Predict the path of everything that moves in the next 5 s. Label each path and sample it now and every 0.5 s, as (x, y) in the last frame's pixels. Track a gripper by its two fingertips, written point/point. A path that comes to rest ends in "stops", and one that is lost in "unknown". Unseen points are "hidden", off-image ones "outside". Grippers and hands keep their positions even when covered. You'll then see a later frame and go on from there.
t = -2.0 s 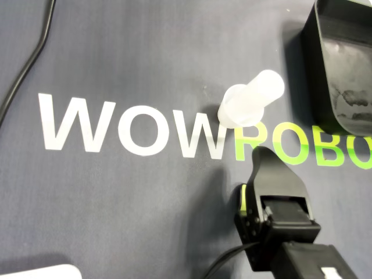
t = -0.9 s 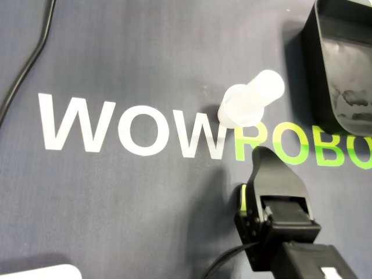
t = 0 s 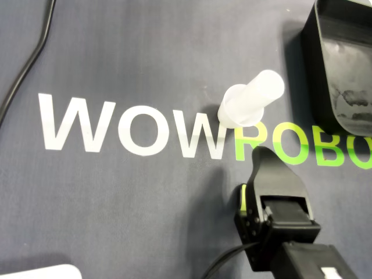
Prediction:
black robot gripper: (260, 148)/(256, 156) (260, 148)/(256, 156) (260, 148)/(256, 156) (260, 148)/(256, 156) (260, 148)/(256, 156) (260, 147)/(256, 156) (258, 146)/(254, 154) (266, 130)/(261, 138) (281, 98)/(290, 113) (299, 62)/(331, 87) (310, 34)/(351, 58)

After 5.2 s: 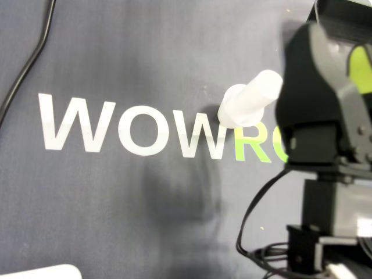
white plastic tube: (255, 96) (255, 96) (255, 96) (255, 96) (256, 96) (259, 96) (272, 88) (294, 74) (356, 35) hidden hidden
black robot gripper: (314, 23)/(359, 46) (267, 52)/(312, 67) (244, 70)/(286, 83) (237, 70)/(277, 83) (234, 65)/(272, 78) (245, 65)/(267, 73) (260, 53)/(278, 62) (271, 44)/(288, 53) outside outside outside

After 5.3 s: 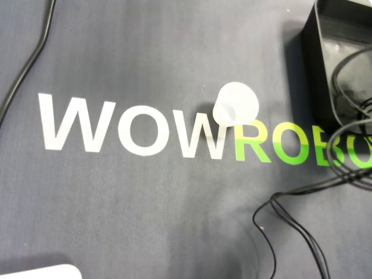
white plastic tube: hidden hidden hidden hidden (334, 78) (304, 62) (277, 59) (269, 67) (263, 70) (252, 95) (252, 95)
black robot gripper: outside outside outside outside (360, 43)/(350, 65) (295, 35)/(312, 43) (254, 35)/(282, 38) (248, 42)/(277, 45) (245, 47)/(271, 49) (243, 25)/(283, 33) (301, 9)/(323, 20)

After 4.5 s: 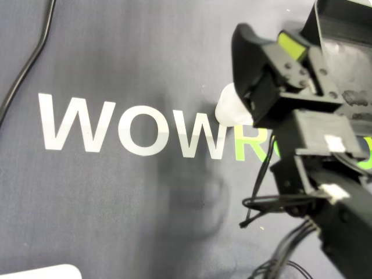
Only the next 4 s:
black robot gripper: (243, 25)/(283, 33) (301, 9)/(323, 20) (313, 62)/(303, 81) (273, 126)/(268, 135) (266, 138)/(261, 147) (262, 146)/(257, 154) stops

